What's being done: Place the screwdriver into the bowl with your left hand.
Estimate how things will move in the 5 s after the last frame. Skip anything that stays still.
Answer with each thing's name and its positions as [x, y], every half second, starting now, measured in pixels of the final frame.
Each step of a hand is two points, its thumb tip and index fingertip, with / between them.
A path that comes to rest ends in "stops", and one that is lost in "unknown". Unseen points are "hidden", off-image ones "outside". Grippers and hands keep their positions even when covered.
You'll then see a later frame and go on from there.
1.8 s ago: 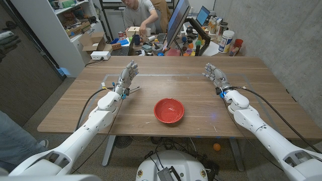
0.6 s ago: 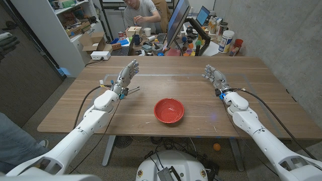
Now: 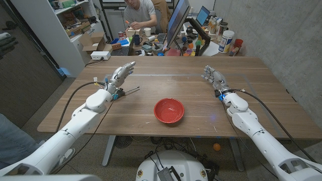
left robot hand: [133, 71]/[135, 62] [130, 69]/[129, 64] [128, 70]/[125, 66] [125, 74]/[121, 69] [122, 78]/[116, 73] [118, 84]/[113, 77] [114, 88]/[109, 81] [114, 89]/[109, 82] [115, 90]/[109, 83] stops
right robot hand: [201, 76]/[206, 66] [201, 76]/[206, 66] [200, 76]/[205, 66] [200, 75]/[205, 66] [201, 74]/[206, 65] [201, 73]/[206, 64] [201, 73]/[206, 63] [201, 72]/[207, 62] [202, 71]/[207, 61] stops

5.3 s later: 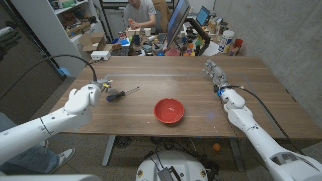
left robot hand: [117, 92]/[112, 83] [119, 93]/[115, 84] [121, 94]/[118, 85] [122, 94]/[119, 87] [121, 95]/[119, 88] [122, 95]/[120, 88] stops

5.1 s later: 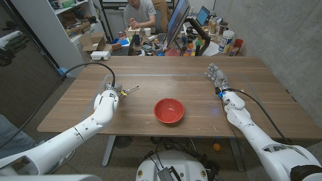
black and blue screwdriver: [122, 93] [122, 93] [122, 92] [122, 91] [124, 88] [127, 84] [129, 82] [132, 81] [136, 79] [140, 78] [144, 79]
left robot hand: [122, 95]/[121, 90] [122, 95]/[120, 90] [122, 94]/[120, 89] [122, 94]/[121, 88] [125, 90]/[123, 85] [128, 87]/[126, 81] [130, 85]/[128, 79] [132, 83]/[130, 78] [135, 82]/[133, 77] [139, 81]/[137, 76] [143, 82]/[142, 76]
right robot hand: [205, 73]/[211, 64] [205, 72]/[211, 63] [205, 72]/[211, 63] [204, 72]/[210, 62] [205, 71]/[211, 62] [205, 70]/[211, 61] [207, 69]/[212, 60] [207, 68]/[212, 59] [206, 66]/[212, 57] [204, 65]/[210, 57] [204, 66]/[209, 57]

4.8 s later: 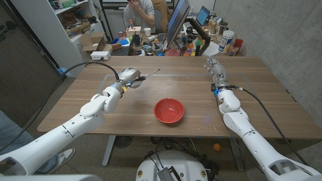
black and blue screwdriver: [142, 78] [147, 79] [152, 80] [157, 82] [162, 83] [167, 84] [171, 86] [174, 87] [177, 89] [178, 90] [179, 92]
left robot hand: [141, 81]/[140, 76] [146, 82]/[145, 77] [151, 83]/[150, 78] [156, 84]/[155, 79] [160, 85]/[160, 80] [165, 87]/[165, 82] [169, 88]/[170, 84] [172, 90]/[173, 85] [175, 91]/[176, 87] [175, 93]/[177, 88] [176, 95]/[178, 90]

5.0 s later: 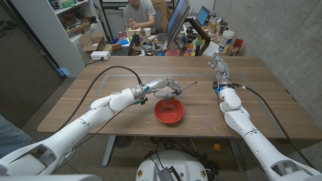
black and blue screwdriver: [179, 92] [178, 95] [178, 97] [178, 99] [178, 101] [179, 103] [180, 104] [179, 106] [178, 110] [177, 113] [177, 113]
left robot hand: [176, 95]/[178, 90] [175, 98]/[177, 93] [175, 100]/[177, 95] [175, 102]/[177, 98] [175, 104]/[177, 99] [176, 106]/[178, 101] [177, 107]/[180, 102] [177, 107]/[180, 101] [177, 105]/[180, 100] [175, 99]/[178, 95] [172, 87]/[174, 82]

